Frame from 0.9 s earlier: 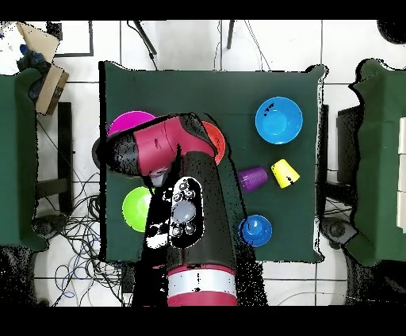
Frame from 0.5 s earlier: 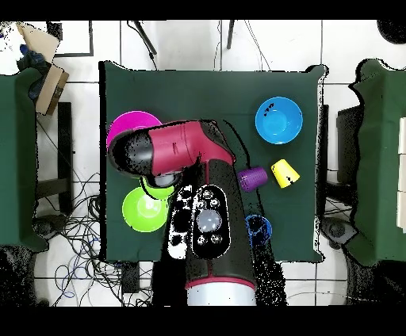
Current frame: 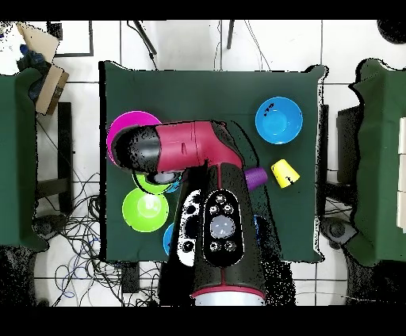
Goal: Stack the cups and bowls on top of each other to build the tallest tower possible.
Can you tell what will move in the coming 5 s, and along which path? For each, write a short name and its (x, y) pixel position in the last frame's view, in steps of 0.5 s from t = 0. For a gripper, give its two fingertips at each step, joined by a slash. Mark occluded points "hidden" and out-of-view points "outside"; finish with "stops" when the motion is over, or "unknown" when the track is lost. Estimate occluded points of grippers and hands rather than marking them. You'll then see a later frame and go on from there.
green bowl: (159, 169) (157, 162) (154, 155) (153, 153) (151, 148) (153, 142) (154, 143) (154, 145) (154, 145) (159, 144) (136, 139)
gripper: (180, 162)/(180, 162) (181, 156)/(181, 156) (178, 147)/(178, 147) (174, 147)/(174, 147) (173, 146)/(173, 146) (176, 142)/(176, 142) (177, 143)/(177, 143) (177, 144)/(177, 144) (177, 144)/(177, 144) (174, 145)/(180, 145) (170, 145)/(184, 145)

